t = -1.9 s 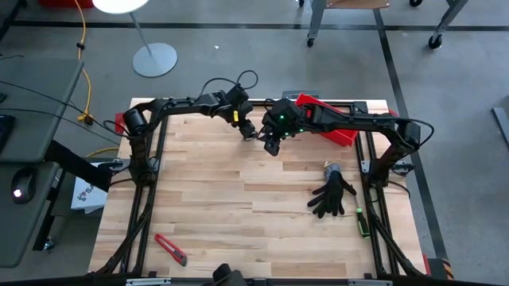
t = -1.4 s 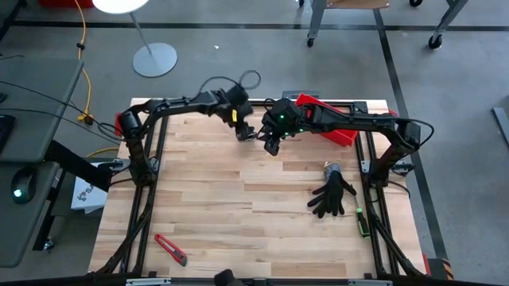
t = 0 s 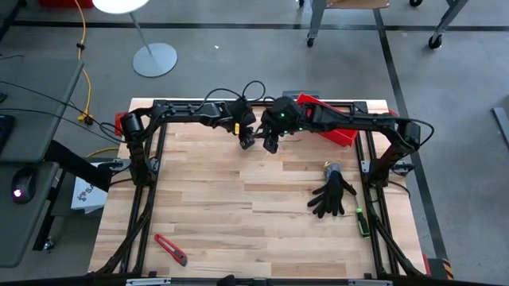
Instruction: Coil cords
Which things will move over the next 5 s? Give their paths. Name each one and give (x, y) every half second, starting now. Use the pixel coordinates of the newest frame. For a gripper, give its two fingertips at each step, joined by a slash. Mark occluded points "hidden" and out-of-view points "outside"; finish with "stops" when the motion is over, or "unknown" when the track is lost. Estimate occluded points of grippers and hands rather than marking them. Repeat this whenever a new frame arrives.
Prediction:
black spool with thin wire: (247, 137) (247, 139) (247, 135) (239, 115) (233, 116) (239, 117) (246, 122) (262, 114) (272, 95) (262, 80) (254, 56)
robot's left gripper: (248, 133)/(250, 136) (248, 137)/(249, 138) (247, 136)/(247, 137) (230, 108)/(230, 108) (218, 105)/(218, 105) (232, 111)/(232, 111) (238, 116)/(238, 116) (257, 111)/(257, 111) (264, 87)/(264, 87) (252, 73)/(252, 73) (243, 52)/(243, 52)
robot's right gripper: (257, 136)/(259, 129) (258, 125)/(260, 119) (265, 101)/(269, 96) (272, 113)/(273, 107) (258, 118)/(259, 111) (256, 119)/(258, 111) (257, 111)/(258, 107) (249, 106)/(250, 103) (255, 83)/(257, 81) (262, 72)/(267, 67) (266, 64)/(272, 60)

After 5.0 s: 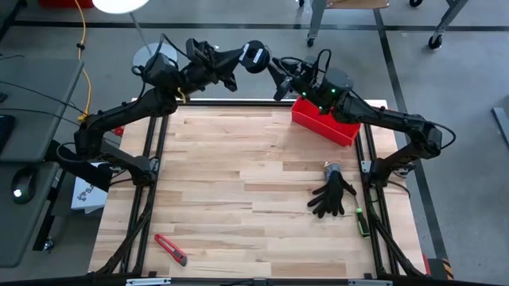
black spool with thin wire: (254, 56) (254, 55) (253, 54) (252, 53) (253, 53) (254, 55) (258, 60) (268, 67) (280, 71) (283, 68) (285, 67)
robot's left gripper: (243, 52)/(243, 52) (241, 48)/(241, 48) (241, 48)/(241, 48) (241, 48)/(241, 48) (241, 49)/(241, 49) (242, 51)/(242, 51) (245, 56)/(245, 56) (261, 65)/(261, 65) (272, 65)/(272, 65) (272, 62)/(272, 62) (276, 66)/(276, 66)
robot's right gripper: (266, 64)/(272, 60) (269, 62)/(275, 57) (264, 67)/(270, 62) (263, 64)/(268, 58) (261, 65)/(266, 60) (262, 62)/(266, 58) (264, 60)/(264, 60) (256, 71)/(256, 71) (258, 78)/(258, 78) (263, 80)/(263, 80) (266, 80)/(266, 80)

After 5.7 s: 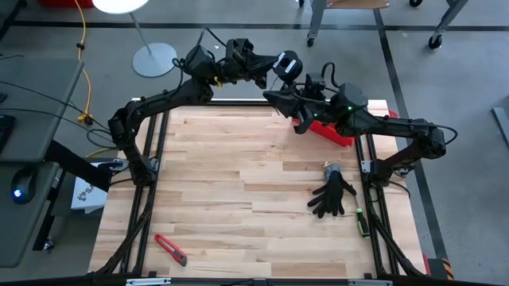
black spool with thin wire: (288, 65) (269, 80) (251, 94) (242, 106) (244, 116) (240, 138) (236, 169) (240, 168) (241, 163) stops
robot's left gripper: (278, 60)/(278, 60) (260, 60)/(260, 60) (240, 90)/(240, 90) (232, 100)/(232, 100) (234, 114)/(234, 114) (235, 137)/(235, 137) (230, 171)/(230, 171) (230, 173)/(230, 174) (227, 166)/(229, 171) (215, 164)/(218, 168) (219, 152)/(221, 157)
robot's right gripper: (263, 95)/(263, 95) (260, 104)/(260, 104) (258, 109)/(258, 109) (259, 109)/(259, 109) (258, 118)/(258, 115) (252, 129)/(254, 124) (263, 128)/(265, 123) (270, 145)/(273, 141) (273, 148)/(275, 144) (293, 156)/(296, 153) (290, 149)/(292, 147)

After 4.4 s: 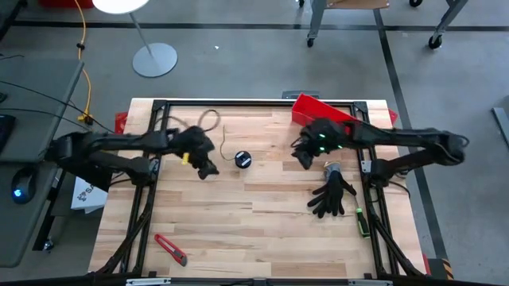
robot's left gripper: (214, 170)/(217, 175) (219, 150)/(222, 155) (214, 169)/(214, 176) (212, 170)/(211, 177) (211, 172)/(211, 179) (211, 172)/(211, 179) (211, 173)/(211, 180) (211, 173)/(211, 180) (211, 173)/(211, 180) (211, 173)/(211, 180) (203, 165)/(201, 172)
robot's right gripper: (290, 156)/(293, 152) (289, 155)/(291, 152) (294, 133)/(298, 131) (305, 145)/(309, 141) (300, 145)/(300, 142) (305, 155)/(304, 150) (317, 165)/(316, 158) stops

